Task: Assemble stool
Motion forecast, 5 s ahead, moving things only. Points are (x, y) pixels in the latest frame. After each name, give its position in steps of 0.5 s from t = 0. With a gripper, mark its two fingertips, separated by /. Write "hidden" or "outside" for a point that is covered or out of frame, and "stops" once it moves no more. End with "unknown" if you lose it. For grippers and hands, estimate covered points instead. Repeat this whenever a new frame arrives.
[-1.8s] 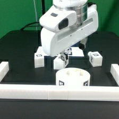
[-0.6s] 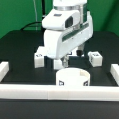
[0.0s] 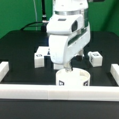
round white stool seat: (73, 79) (73, 79) (73, 78) (74, 78) (76, 78) (85, 80) (95, 81) (98, 81) (97, 81) stops
gripper: (70, 71)/(78, 62) (71, 76)/(79, 66) (72, 78)/(79, 69) (74, 76)/(78, 71) (74, 76)/(78, 71) (85, 78)/(89, 73) (98, 80)/(102, 75) (99, 79)/(103, 74) (97, 78)/(104, 69) (99, 61)/(109, 54) (100, 57)/(113, 51)

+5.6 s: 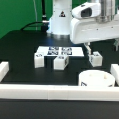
white tagged stool leg: (95, 59) (95, 59) (95, 59) (95, 59) (95, 59) (95, 59) (95, 59) (95, 59) (96, 59) (96, 58) (97, 52)
gripper: (93, 54)/(112, 51) (93, 54)/(113, 54) (89, 57)/(108, 56) (90, 54)/(109, 53) (90, 55)/(108, 53) (90, 56)/(108, 54) (89, 57)/(107, 56) (89, 61)/(106, 59) (93, 61)/(102, 60) (93, 61)/(102, 60) (93, 53)/(102, 51)

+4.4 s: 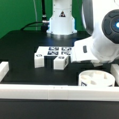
white tagged stool leg: (96, 59) (96, 54) (97, 43) (97, 41) (96, 40) (95, 40) (92, 42) (94, 45) (98, 49) (101, 54) (102, 58)
gripper: (93, 61)/(102, 60) (93, 57)/(102, 55) (94, 44)/(103, 42) (93, 41)/(103, 39) (92, 36)/(102, 35) (91, 36)/(102, 35) (90, 35)/(101, 34) (90, 42)/(101, 41) (91, 43)/(103, 41) (95, 49)/(108, 47) (95, 53)/(107, 51)

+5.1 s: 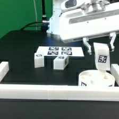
white tagged stool leg: (102, 59) (104, 61) (106, 63) (107, 66) (107, 68) stops
gripper: (96, 53)/(109, 51) (99, 56)/(112, 54) (99, 59)/(112, 57) (100, 61)/(113, 59) (100, 63)/(113, 61) (100, 64)/(113, 62) (95, 66)/outside (95, 56)/outside (94, 52)/outside (98, 54)/outside (98, 54)/outside

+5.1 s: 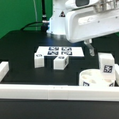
round white stool seat: (97, 80) (97, 80) (97, 80) (97, 80) (97, 80) (97, 80) (97, 81) (97, 78) (101, 77) stops
white tagged stool leg: (107, 68) (107, 68) (107, 68) (107, 68) (107, 68) (107, 68) (106, 67) (105, 66) (107, 66) (111, 66) (111, 66)
gripper: (96, 54)/outside (96, 55)/(113, 49) (104, 57)/(108, 51) (107, 59)/(105, 53) (114, 64)/(110, 57) (112, 65)/(110, 60) (111, 64)/(110, 60) (106, 64)/(112, 60) (105, 64)/(115, 60) (107, 63)/(118, 61) (105, 63)/(118, 62)

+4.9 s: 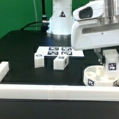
round white stool seat: (101, 77) (101, 77) (102, 80) (102, 81) stops
white tagged stool leg: (111, 66) (109, 67) (111, 68) (113, 69) (115, 69) (116, 70) (117, 70) stops
gripper: (106, 63)/(118, 62) (103, 63)/(116, 63) (102, 63)/(115, 64) (108, 63)/(118, 65) (110, 63)/(117, 66) (115, 62)/(117, 66) (117, 61)/(118, 68) (117, 53)/outside (115, 53)/outside (112, 53)/outside (110, 54)/outside

